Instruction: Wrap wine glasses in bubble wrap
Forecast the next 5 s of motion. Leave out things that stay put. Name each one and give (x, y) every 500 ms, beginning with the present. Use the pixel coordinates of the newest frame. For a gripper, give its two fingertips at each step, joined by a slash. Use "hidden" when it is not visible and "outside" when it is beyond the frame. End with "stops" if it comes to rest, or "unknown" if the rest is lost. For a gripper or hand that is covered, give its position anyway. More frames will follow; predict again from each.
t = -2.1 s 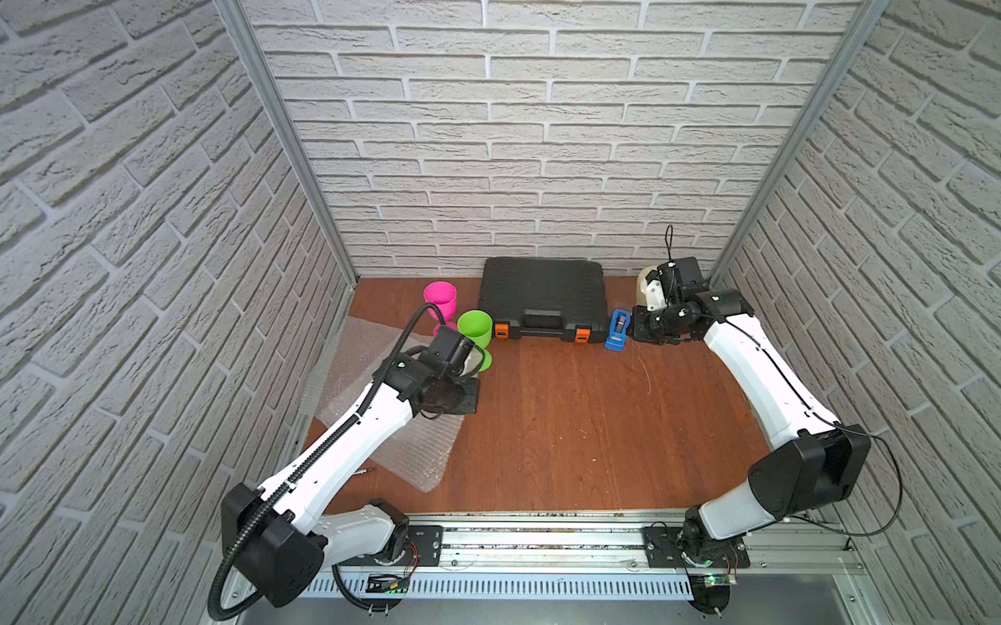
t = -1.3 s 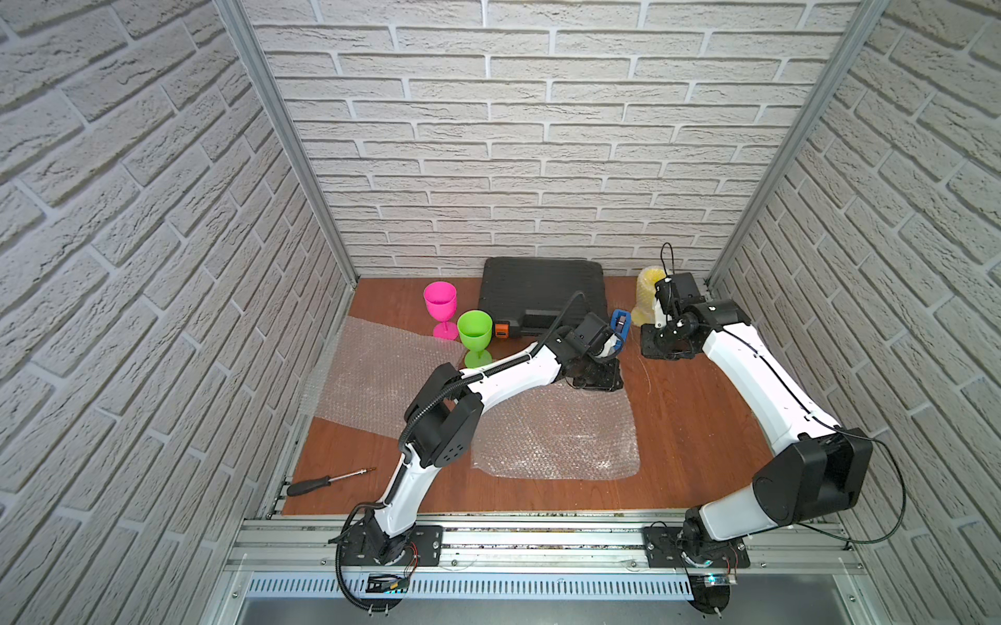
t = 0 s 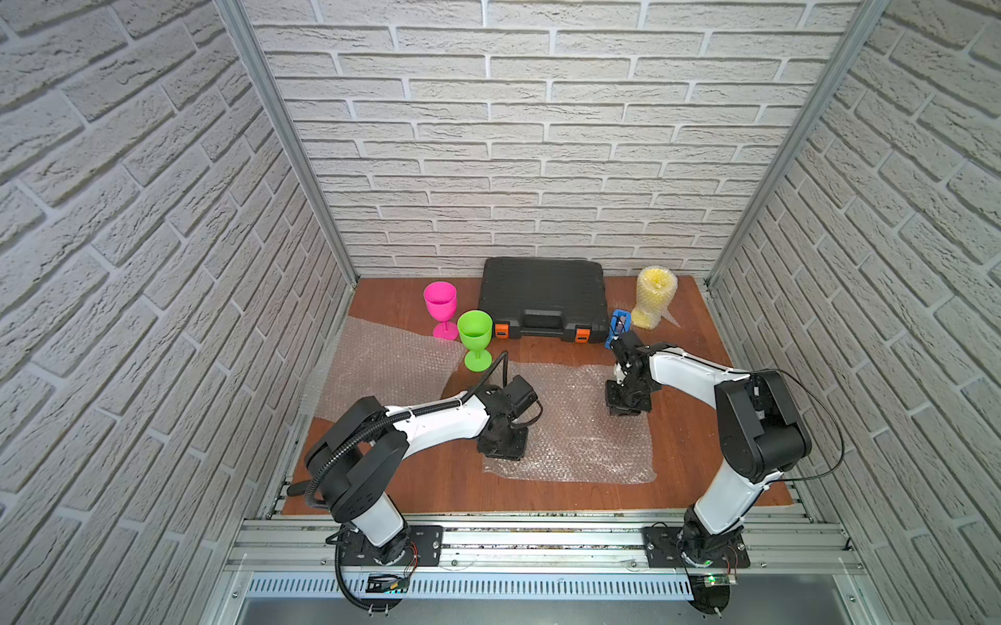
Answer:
green plastic wine glass: (475, 336) (475, 336) (475, 336) (475, 336) (475, 336) (475, 336) (478, 337) (496, 351) (515, 365) (526, 416) (525, 434)
robot's left gripper: (506, 455)/(519, 456) (500, 468)/(513, 468) (488, 416)/(508, 416) (415, 377)/(457, 374) (400, 382)/(442, 379) (406, 382)/(447, 379) (409, 382)/(450, 379) (414, 385)/(453, 381) (453, 414)/(480, 410) (478, 433)/(495, 430) (494, 430)/(498, 429)
robot's right gripper: (612, 413)/(620, 414) (613, 402)/(620, 404) (569, 378)/(600, 374) (513, 357)/(537, 338) (474, 349)/(494, 326) (459, 342)/(482, 321) (460, 338)/(478, 321) (473, 321)/(493, 305) (495, 351)/(516, 347) (510, 403)/(533, 410) (508, 419)/(531, 426)

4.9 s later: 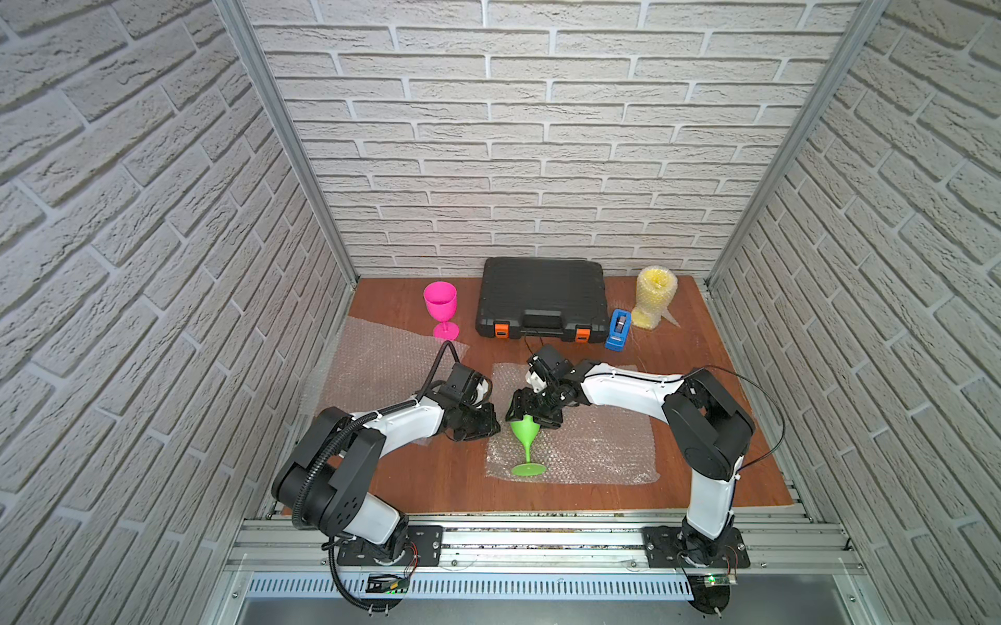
green plastic wine glass: (526, 434) (524, 428) (537, 421) (539, 424) (540, 428) (543, 428) (540, 427) (552, 427) (558, 428) (546, 430) (531, 428)
clear bubble wrap sheet: (571, 425) (567, 423) (562, 417) (569, 415) (576, 414) (577, 414) (570, 417) (574, 417) (577, 419) (568, 416) (551, 414)
robot's left gripper: (493, 431)/(499, 429) (496, 425)/(497, 425) (498, 409)/(499, 409) (527, 401)/(528, 401) (554, 406)/(555, 406) (558, 407)/(558, 407) (552, 405)/(563, 405) (534, 392)/(570, 396) (540, 402)/(575, 410) (534, 406)/(564, 407) (518, 410)/(539, 404)
robot's right gripper: (508, 419)/(531, 426) (509, 407)/(543, 414) (560, 423)/(565, 425) (553, 425)/(554, 426) (561, 423)/(563, 424) (555, 390)/(566, 397) (560, 398)/(560, 398) (577, 407)/(577, 407) (588, 410)/(588, 410) (588, 405)/(598, 409) (555, 443)/(560, 444)

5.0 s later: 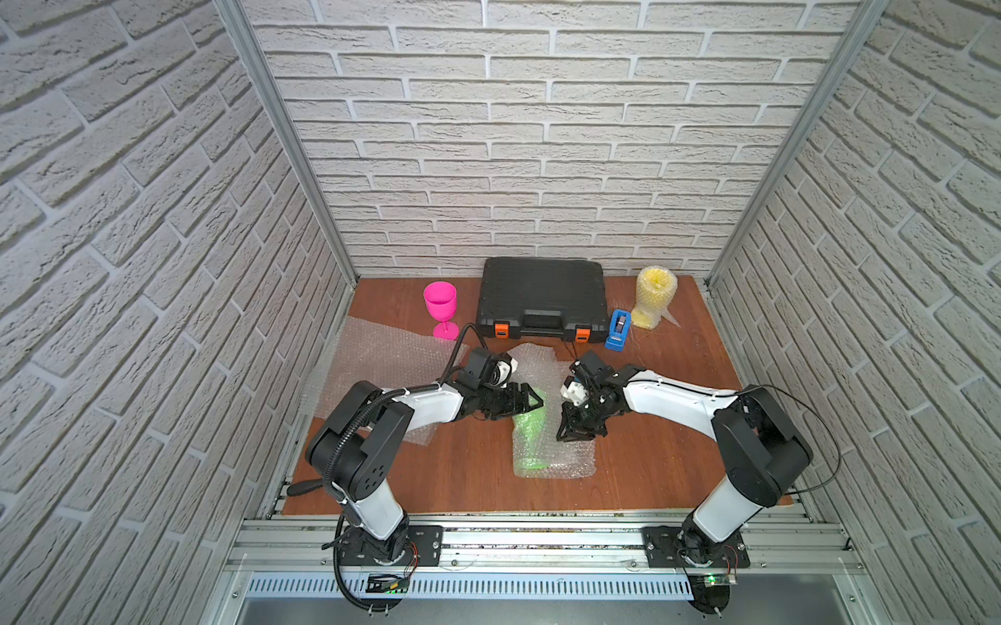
clear bubble wrap sheet: (552, 414) (540, 417) (540, 420) (537, 420) (537, 422) (540, 427) (541, 428) (538, 427) (532, 425) (524, 426) (521, 432)
robot's left gripper: (519, 410)/(541, 404) (510, 412)/(525, 402) (511, 411)/(529, 406) (511, 412)/(530, 407) (511, 408)/(537, 408) (516, 408)/(545, 415) (516, 409)/(546, 415) (514, 409)/(547, 413) (499, 407)/(537, 407) (474, 373)/(510, 373) (481, 371)/(507, 398)
robot's right gripper: (557, 440)/(563, 441) (528, 458)/(533, 459) (548, 443)/(556, 445) (539, 409)/(541, 410) (545, 407)/(549, 409) (572, 440)/(592, 449) (543, 449)/(566, 462) (546, 454)/(550, 455) (559, 451)/(560, 451) (570, 436)/(571, 435) (574, 429)/(574, 428)

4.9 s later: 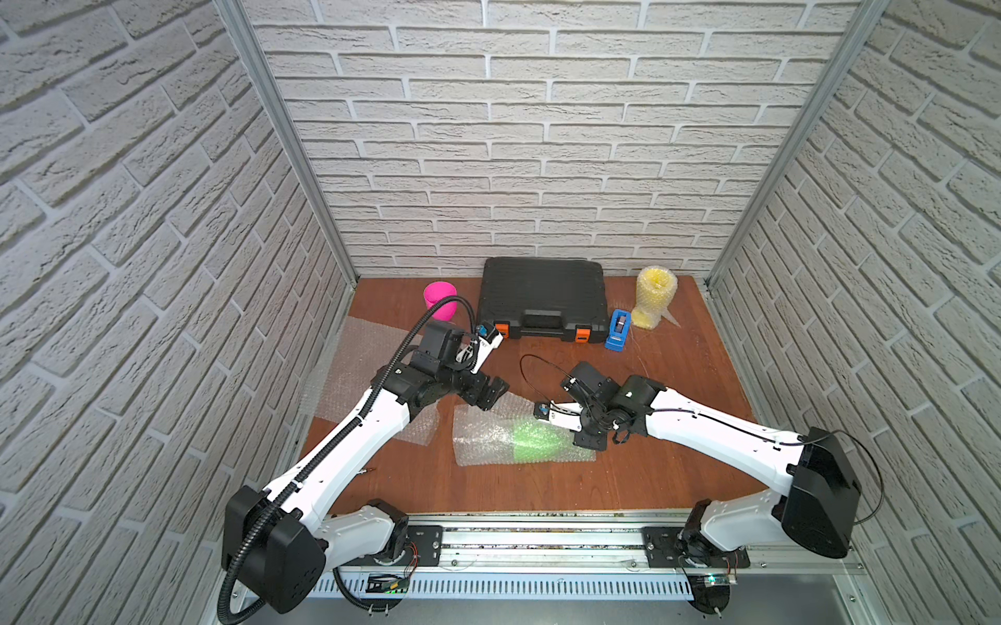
robot's left gripper: (478, 366)/(506, 389) (505, 393)/(514, 429) (511, 413)/(513, 449) (506, 424)/(505, 448) (504, 430)/(504, 432) (502, 419)/(502, 420) (500, 421)/(501, 422) (500, 421)/(500, 422) (499, 421)/(500, 422) (487, 407)/(496, 423) (498, 391)/(510, 415)
robot's right gripper: (574, 429)/(574, 429) (576, 432)/(576, 432) (575, 423)/(575, 423) (573, 425)/(573, 425) (571, 428)/(573, 416) (572, 432)/(572, 432) (560, 440)/(565, 427) (556, 451)/(562, 432) (550, 462)/(557, 438) (556, 443)/(556, 442) (562, 434)/(562, 433)

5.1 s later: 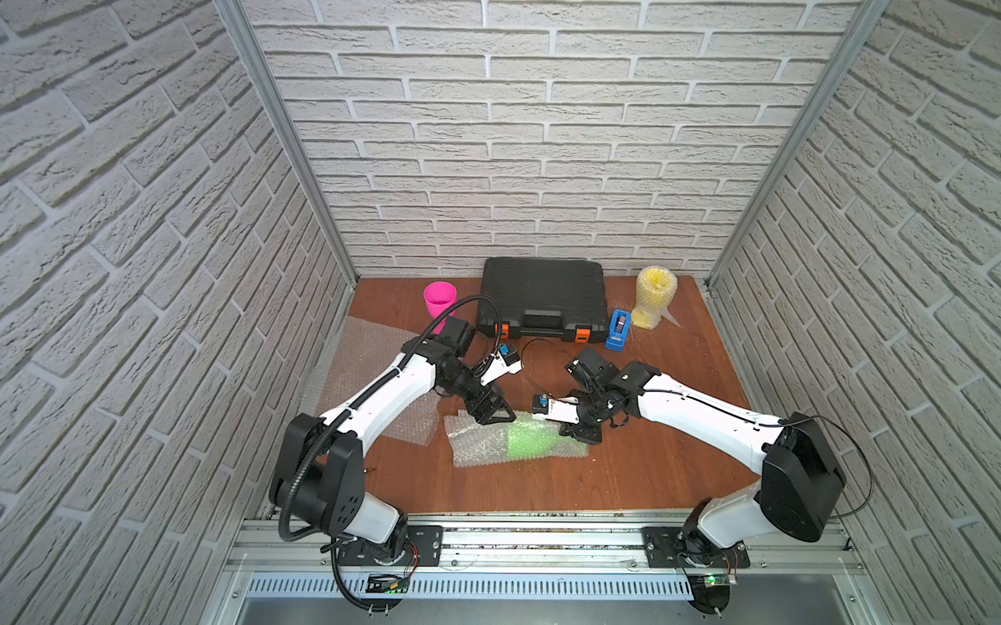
robot's left gripper: (504, 397)/(514, 420) (508, 419)/(510, 424) (501, 419)/(502, 420) (497, 420)/(497, 421) (494, 424)/(494, 425) stops
robot's right gripper: (561, 433)/(561, 432) (560, 432)/(560, 431) (565, 435)/(569, 406) (600, 350)/(612, 348) (620, 331)/(628, 334) (614, 331)/(622, 334) (616, 333)/(616, 333) (620, 332)/(620, 332) (610, 383)/(610, 383) (591, 405)/(613, 408) (623, 359)/(637, 365)

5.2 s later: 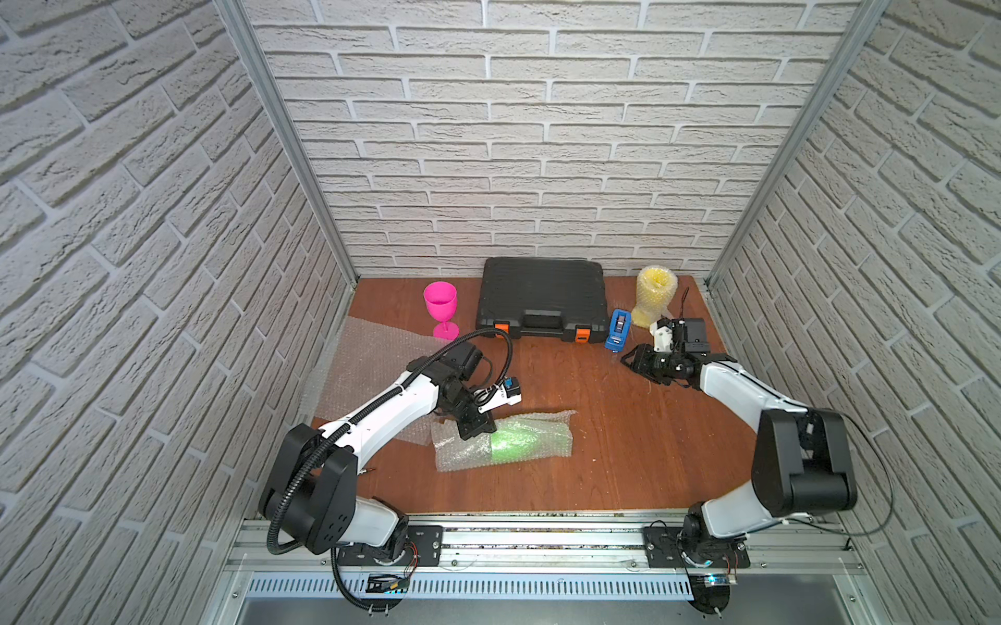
robot's right gripper: (621, 360)/(632, 366) (609, 351)/(616, 356) (610, 344)/(613, 346) (611, 350)/(611, 350) (607, 373)/(607, 373) (619, 353)/(633, 362) (610, 346)/(620, 353) (610, 351)/(611, 351) (609, 358)/(609, 358) (607, 382)/(607, 382) (609, 402)/(609, 402)

